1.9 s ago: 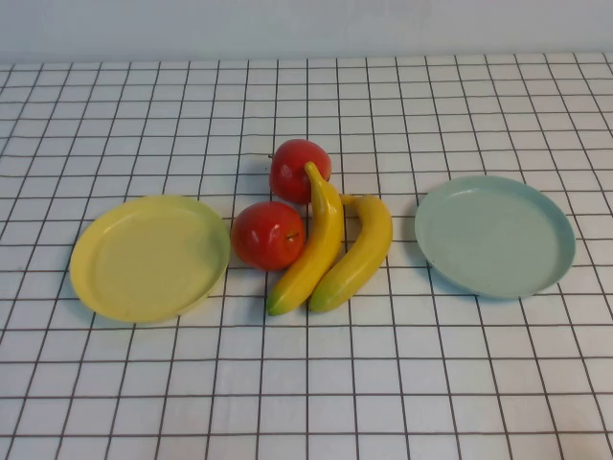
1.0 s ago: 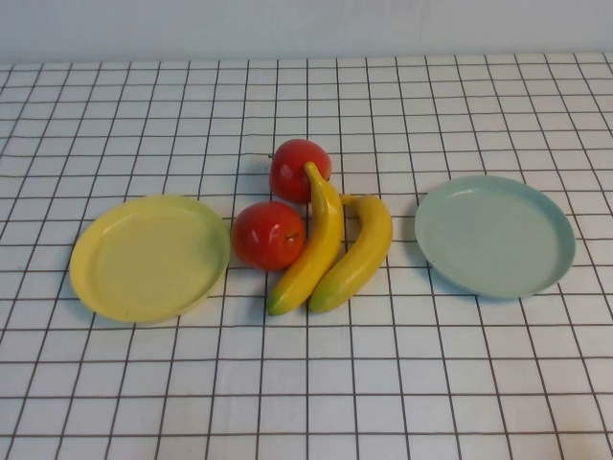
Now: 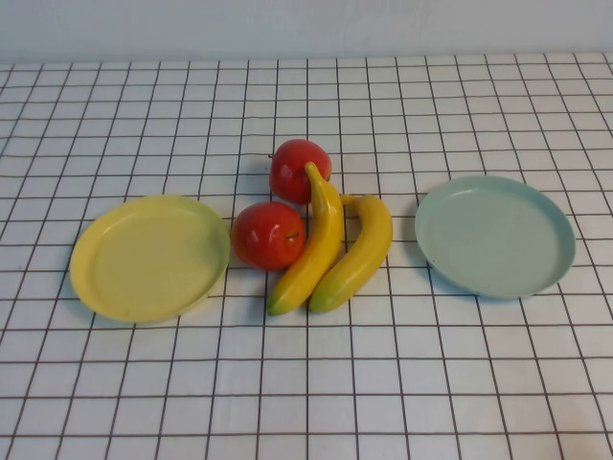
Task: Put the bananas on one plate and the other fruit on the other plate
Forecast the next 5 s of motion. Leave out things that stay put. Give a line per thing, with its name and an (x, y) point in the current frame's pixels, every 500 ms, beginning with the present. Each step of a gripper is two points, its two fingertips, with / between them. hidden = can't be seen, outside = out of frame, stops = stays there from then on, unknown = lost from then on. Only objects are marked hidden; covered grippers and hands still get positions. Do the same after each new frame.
red apple: (268, 236) (268, 236) (268, 236) (268, 236) (269, 235) (270, 233) (279, 228) (278, 206) (160, 188) (116, 236) (130, 241)
robot's left gripper: outside outside (2, 252)/(2, 252) (209, 233)/(245, 254) (230, 190)/(263, 222) (255, 216)/(287, 246) (264, 205)/(293, 234) (263, 196)/(291, 223) (143, 141)/(179, 173) (89, 219)/(129, 232) (113, 211)/(164, 229)

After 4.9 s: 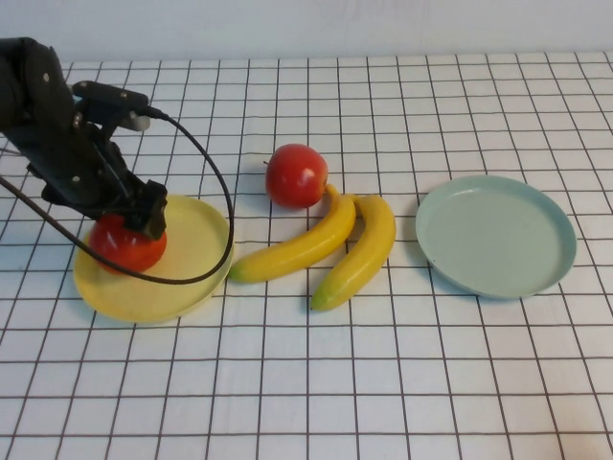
red apple: (127, 241) (142, 237) (137, 235) (132, 227) (126, 215) stops
red apple: (296, 176) (299, 172) (298, 175) (302, 175) (309, 172) (280, 189) (242, 210) (204, 231) (177, 250) (154, 267) (135, 280)
robot's left gripper: (107, 214)/(157, 232) (153, 138)/(203, 152) (284, 139)/(331, 160) (284, 154)/(328, 178) (288, 158)/(326, 178) (283, 151)/(320, 172) (174, 173)/(214, 203) (149, 198)/(198, 216) (147, 145)/(196, 160) (187, 68)/(188, 69) (80, 142)/(81, 142)

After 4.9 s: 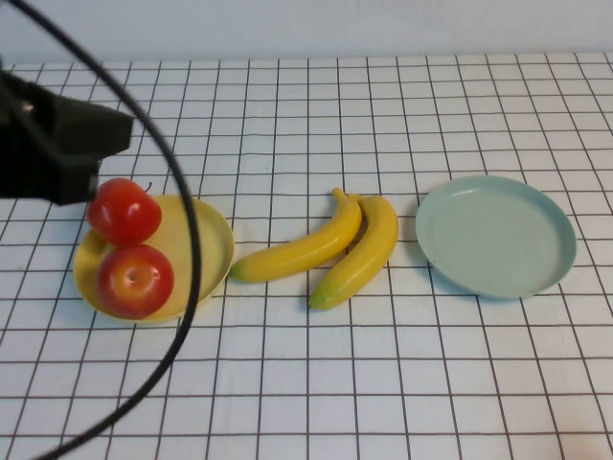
red apple: (135, 281) (135, 275) (134, 269) stops
robot's left gripper: (122, 130)/(123, 130) outside outside outside outside (5, 444)/(6, 444) stops
robot's right gripper: outside outside outside outside outside outside outside outside outside (552, 238)/(552, 238) (424, 244)/(444, 237)

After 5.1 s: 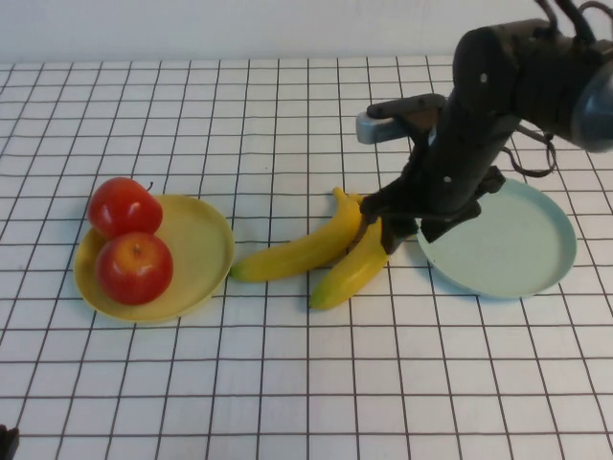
yellow banana: (306, 246) (305, 249) (299, 255) (299, 255) (299, 255) (299, 255) (299, 255) (308, 263) (372, 231) (440, 219) (493, 230)
yellow banana: (364, 252) (368, 251) (389, 233) (432, 230) (474, 227) (517, 224) stops
robot's right gripper: (391, 247)/(424, 238) (359, 241)/(400, 237) (374, 221)/(400, 215) (452, 167)/(480, 159) (517, 203)/(553, 193) (437, 174)/(482, 165) (319, 215)/(362, 212) (319, 236)/(354, 236) (341, 157)/(366, 150) (436, 189)/(457, 178) (471, 187)/(486, 170)

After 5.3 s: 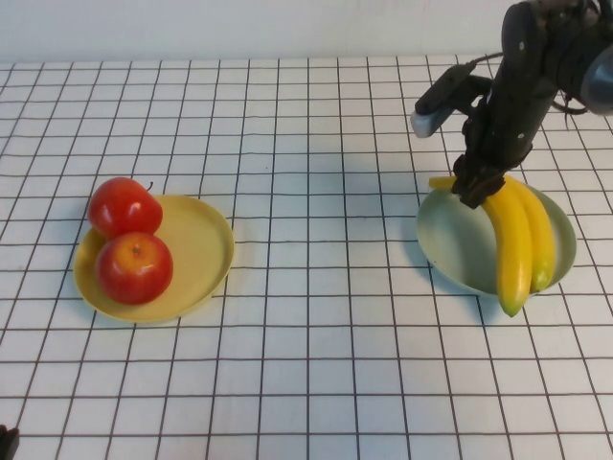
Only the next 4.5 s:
yellow banana: (504, 234) (498, 237) (493, 240) stops
robot's right gripper: (470, 201)/(484, 184) (461, 216)/(488, 187) (410, 147)/(436, 139) (479, 174)/(501, 171) (594, 257)/outside outside outside outside outside outside

